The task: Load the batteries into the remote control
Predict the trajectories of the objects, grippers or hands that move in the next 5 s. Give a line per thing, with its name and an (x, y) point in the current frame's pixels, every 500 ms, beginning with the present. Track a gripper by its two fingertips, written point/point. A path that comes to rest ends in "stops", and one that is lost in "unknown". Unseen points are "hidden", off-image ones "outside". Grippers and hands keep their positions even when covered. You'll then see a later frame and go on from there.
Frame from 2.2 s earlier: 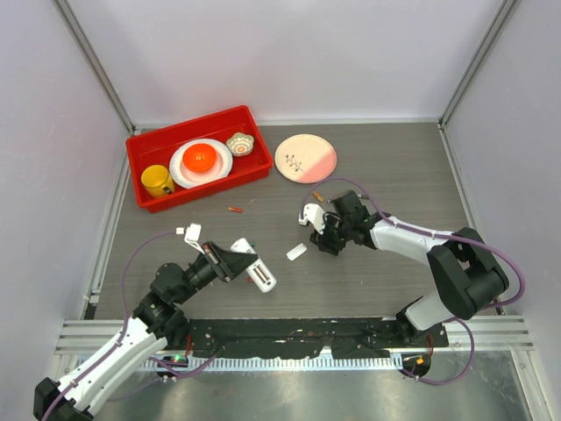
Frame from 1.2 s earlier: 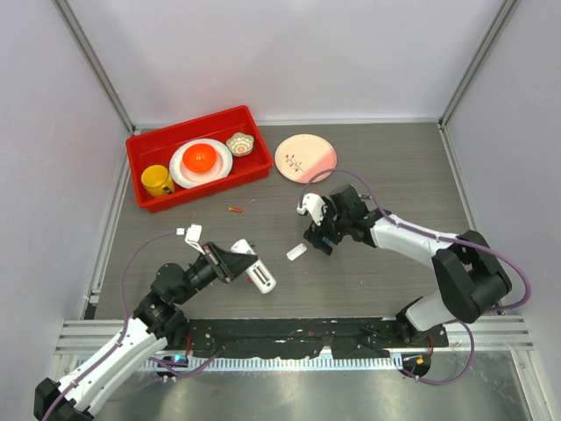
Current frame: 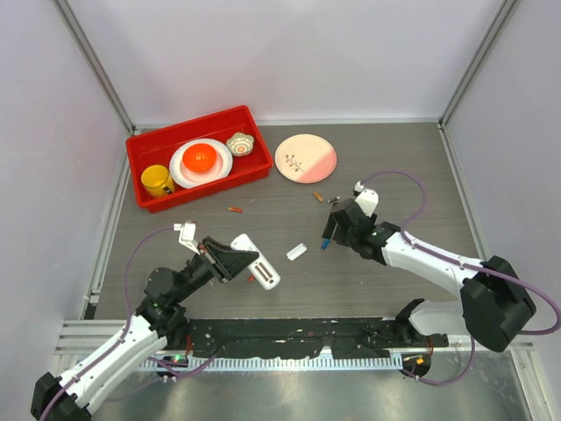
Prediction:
white remote control: (255, 261) (257, 262) (258, 262) (258, 262) (257, 261) (260, 258) (272, 251) (278, 251) (281, 254) stops
blue battery: (325, 243) hidden hidden hidden hidden hidden (302, 252) (296, 256) (288, 261) hidden hidden
robot's left gripper: (256, 249)/(257, 251) (259, 250)/(261, 252) (258, 250)/(260, 251) (258, 250)/(260, 251) (258, 249)/(259, 251) (260, 246)/(262, 247) (273, 240)/(275, 240) (280, 243)/(282, 243) (283, 244)/(284, 243) stops
robot's right gripper: (328, 230)/(351, 236) (321, 242)/(339, 246) (320, 242)/(331, 243) (323, 245)/(329, 245) (325, 245)/(329, 245) (322, 244)/(325, 244) (310, 247)/(313, 245) (299, 265)/(302, 263) (291, 267)/(293, 265) stops

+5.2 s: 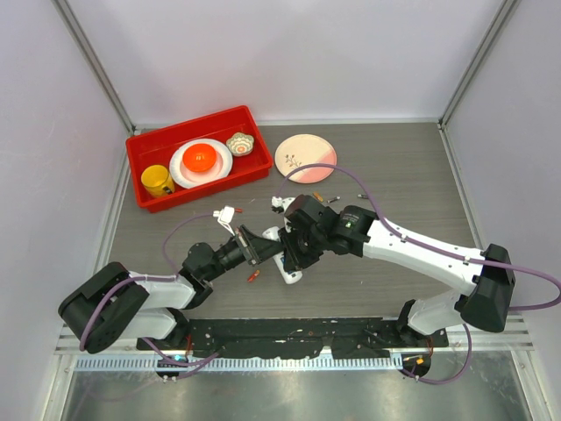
robot's right gripper: (287, 267)/(290, 265) (287, 267)/(290, 265) (286, 267)/(291, 264) (284, 266)/(291, 262) (284, 264)/(294, 260) (290, 250)/(301, 244) (293, 266)/(309, 254) (293, 266)/(304, 255) (293, 264)/(300, 257) (291, 265)/(295, 260) (289, 264)/(294, 260)

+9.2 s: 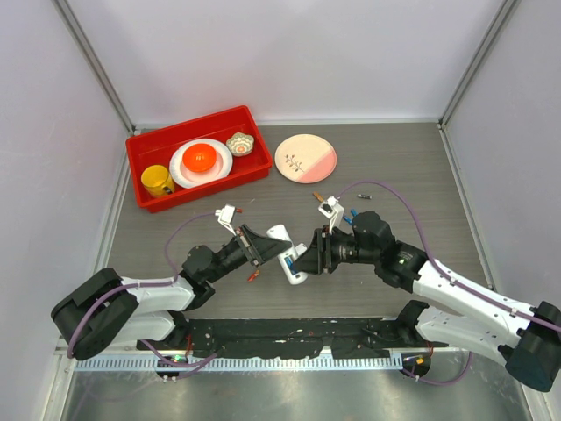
robot's right gripper: (292, 265)/(297, 262) (289, 265)/(294, 262) (286, 264)/(292, 261) (286, 263)/(292, 260) (284, 264)/(290, 261) (281, 263)/(291, 260) (283, 263)/(294, 259) (282, 265)/(293, 259) (280, 266)/(291, 261) (277, 264)/(288, 258) (285, 260)/(294, 257)

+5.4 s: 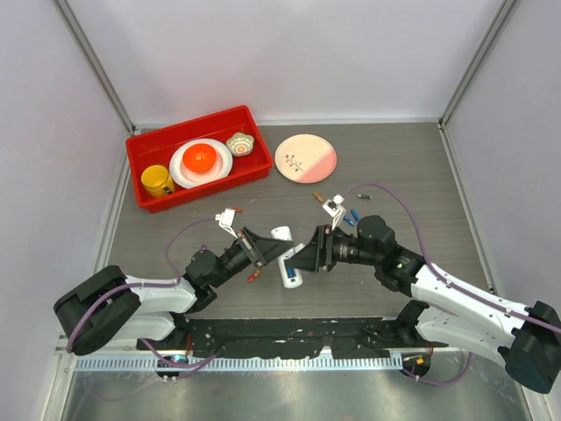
robot's right gripper: (287, 262)/(294, 259) (288, 263)/(294, 261) (288, 263)/(292, 262) (288, 263)/(291, 262) (287, 263)/(291, 262) (286, 262)/(292, 261) (285, 261)/(295, 259) (293, 268)/(303, 261) (297, 274)/(306, 265) (295, 274)/(304, 266) (293, 273)/(300, 267)

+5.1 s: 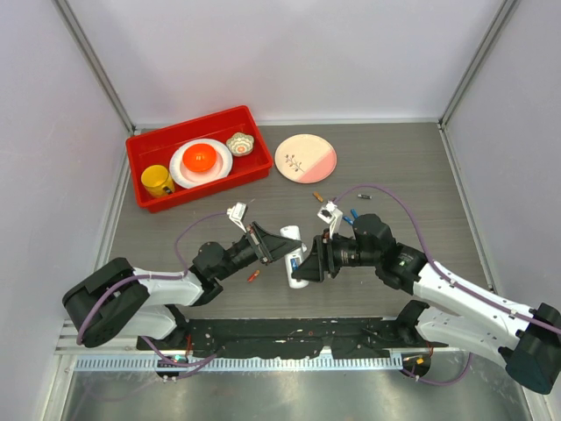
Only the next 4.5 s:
robot's right gripper: (293, 274)/(301, 267) (295, 264)/(307, 256) (300, 251)/(309, 251) (297, 246)/(301, 247) (297, 252)/(302, 252) (298, 252)/(300, 252) (300, 255)/(302, 256) (301, 258)/(303, 259) (301, 257)/(304, 258) (309, 237)/(319, 237)

